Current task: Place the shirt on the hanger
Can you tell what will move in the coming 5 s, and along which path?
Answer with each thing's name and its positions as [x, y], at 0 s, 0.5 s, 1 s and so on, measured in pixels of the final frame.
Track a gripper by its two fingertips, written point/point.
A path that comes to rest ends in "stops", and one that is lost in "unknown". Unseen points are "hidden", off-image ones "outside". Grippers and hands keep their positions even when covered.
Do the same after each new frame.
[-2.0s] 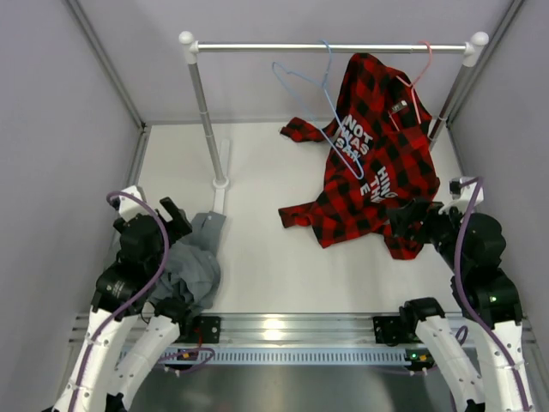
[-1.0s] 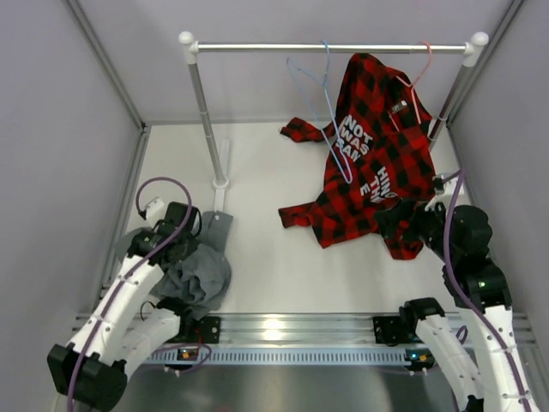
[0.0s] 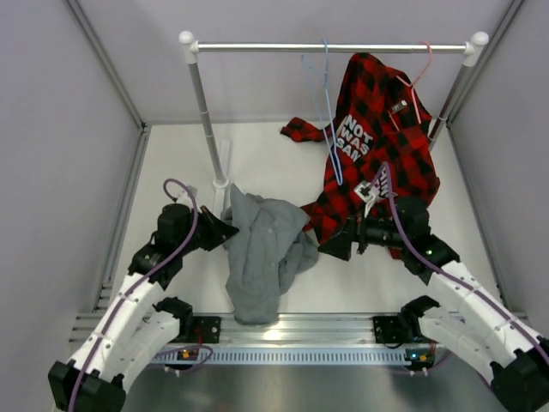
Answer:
grey shirt: [265, 251] [261, 248] [256, 247] [244, 238] [275, 238] [275, 238] [275, 238] [284, 232] [290, 232] [259, 193] [232, 204]
robot's left gripper: [237, 229]/[237, 229] [224, 216]/[224, 216] [220, 212]/[220, 212] [257, 167]/[257, 167] [251, 172]/[278, 173] [172, 222]/[196, 203] [173, 240]/[199, 224] [217, 247]/[237, 234] [249, 243]/[253, 239] [207, 140]/[207, 140] [182, 127]/[182, 127]
robot's right gripper: [319, 247]/[330, 235] [285, 253]/[301, 235] [268, 229]/[272, 222] [261, 245]/[262, 245] [291, 256]/[320, 245] [247, 213]/[269, 191] [245, 216]/[253, 205] [267, 186]/[267, 185] [280, 183]/[280, 183] [276, 176]/[277, 176] [274, 186]/[275, 185]

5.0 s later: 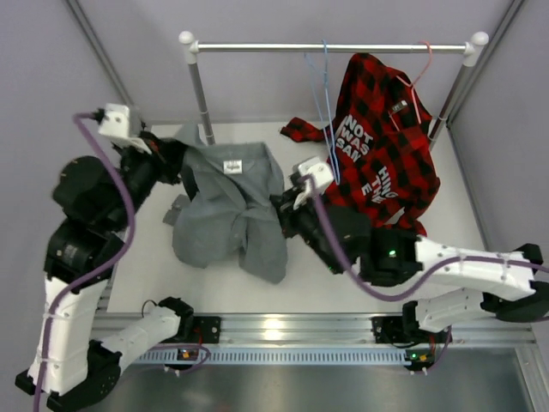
grey shirt: [230, 205] [231, 239] [233, 249] [236, 249] [244, 250] [249, 250] [251, 246] [252, 246] [251, 245] [250, 240] [249, 237]
robot's left gripper: [187, 136]/[187, 136] [205, 213]/[205, 213] [220, 219]/[220, 219] [214, 214]/[214, 214] [248, 216]/[249, 216] [253, 226]/[253, 226] [252, 239]/[266, 242] [286, 231]/[305, 239] [286, 225]/[286, 225] [273, 232]/[273, 232] [250, 195]/[250, 195]
robot's right gripper: [272, 195]/[272, 195] [262, 278]/[282, 254] [258, 234]/[273, 208] [265, 210]/[265, 210] [305, 204]/[305, 204] [297, 231]/[303, 225] [294, 217]/[303, 208] [320, 207]/[338, 198] [318, 218]/[334, 207] [292, 232]/[303, 214] [292, 174]/[293, 173]

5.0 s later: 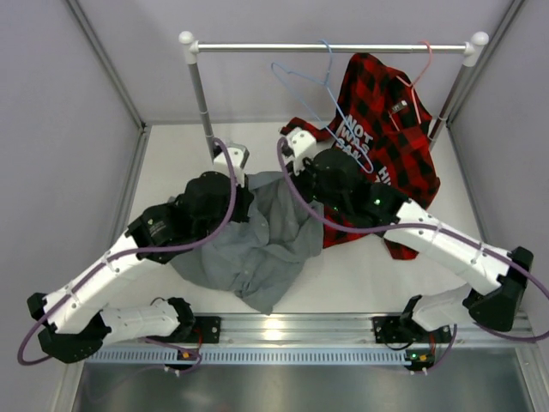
grey shirt: [249, 236] [247, 244] stops
blue wire hanger: [324, 106] [324, 106] [322, 107] [318, 109] [313, 109] [312, 108] [315, 106] [322, 108] [320, 108] [323, 107] [324, 106]
robot's left gripper: [250, 197]/[250, 197] [255, 227]/[255, 227] [256, 235]/[256, 235] [252, 238]/[252, 238] [250, 238]/[250, 238] [249, 241]/[249, 241] [247, 245]/[247, 245] stops
robot's right gripper: [290, 178]/[290, 178] [301, 206]/[311, 198] [353, 148]/[381, 138] [339, 146]/[357, 137] [348, 133]/[370, 125] [301, 138]/[334, 127] [283, 114]/[319, 111] [311, 126]/[333, 123] [325, 139]/[334, 136] [336, 143]/[337, 142] [341, 134]/[341, 134]

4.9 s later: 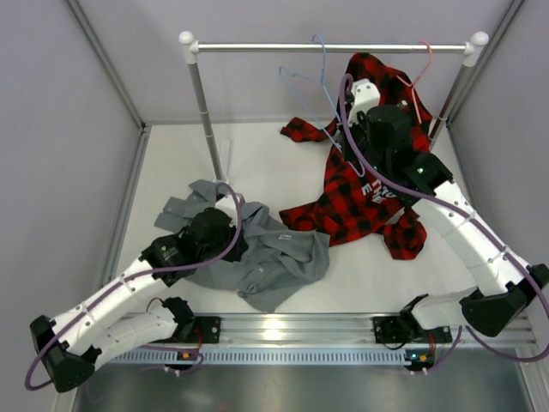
grey shirt: [247, 247] [247, 247] [249, 248] [252, 249] [253, 248] [253, 247] [254, 245] [251, 226] [249, 236] [242, 218] [245, 224]
blue wire hanger: [323, 106] [327, 102] [326, 155] [324, 222] [321, 232] [318, 223] [304, 220] [307, 202] [287, 212] [289, 200] [291, 201]
robot's left gripper: [246, 246]/[246, 246] [245, 243]/[245, 243] [244, 214]/[244, 214] [253, 203]/[253, 203] [260, 206]/[260, 206] [272, 210]/[272, 210] [288, 224]/[288, 224] [272, 194]/[272, 194] [287, 212]/[287, 212] [280, 194]/[289, 222] [241, 140]/[265, 182]
robot's right gripper: [339, 136]/[339, 136] [341, 127]/[341, 127] [354, 212]/[354, 211] [350, 265]/[350, 265] [346, 259]/[346, 258] [341, 248]/[341, 248] [326, 241]/[326, 241] [322, 231]/[322, 231] [304, 237]/[304, 237] [297, 228]/[297, 227] [300, 223]/[300, 223]

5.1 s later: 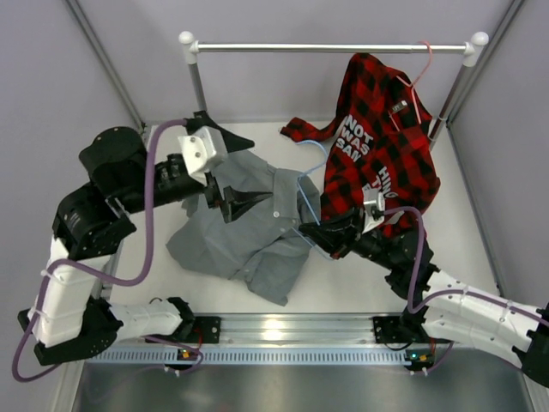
grey shirt: [246, 226] [247, 232] [248, 244] [248, 246] stops
blue wire hanger: [292, 201] [297, 215] [300, 227] [299, 232] [298, 231] [299, 233] [298, 234] [296, 235] [294, 238] [293, 235] [285, 218]
robot's left gripper: [256, 144]/[274, 190] [289, 173]/[292, 216] [296, 199]/[295, 222] [298, 209]/[294, 229] [298, 199]/[293, 237] [292, 207]/[290, 227] [295, 198]/[292, 231] [291, 209]/[289, 229] [291, 227]/[291, 229] [292, 232]/[291, 235] [272, 205]/[273, 208]
robot's right gripper: [300, 226]/[300, 226] [315, 239]/[315, 239] [317, 248]/[318, 248] [318, 253]/[318, 253] [319, 251]/[319, 250] [320, 252]/[320, 252] [319, 251]/[319, 251] [320, 251]/[320, 251] [322, 254]/[322, 254] [314, 256]/[314, 256] [346, 232]/[365, 214]

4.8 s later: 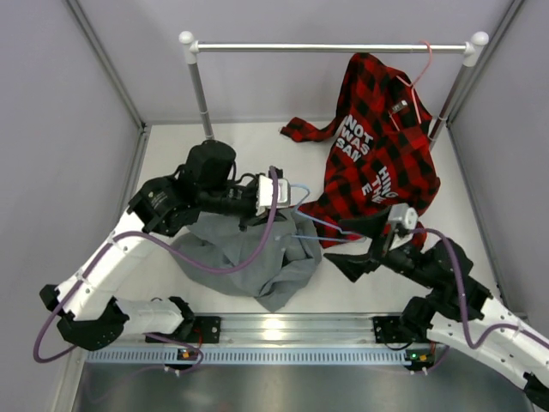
grey shirt: [247, 251] [243, 247] [241, 245] [242, 244] [253, 235] [259, 228] [264, 224] [269, 223] [282, 234] [297, 261] [305, 257]
blue wire hanger: [292, 223] [270, 207] [261, 199] [262, 200] [262, 206] [263, 207] [271, 193] [278, 192] [299, 216] [318, 243] [343, 231]
robot's left gripper: [286, 216]/[285, 219] [252, 200]/[254, 202] [251, 202]/[253, 203] [253, 203]/[255, 205] [247, 211]/[248, 213] [247, 210]/[249, 212] [263, 198]/[265, 200] [278, 190]/[280, 191] [302, 213]/[303, 216] [310, 244]/[310, 247] [244, 179]/[265, 214]
robot's right gripper: [325, 252]/[338, 222] [324, 231]/[336, 231] [298, 234]/[307, 235] [300, 229]/[300, 229] [336, 194]/[336, 194] [349, 168]/[349, 168] [311, 203]/[311, 203] [305, 211]/[312, 208] [348, 221]/[362, 200] [300, 230]/[300, 229] [327, 209]/[327, 208]

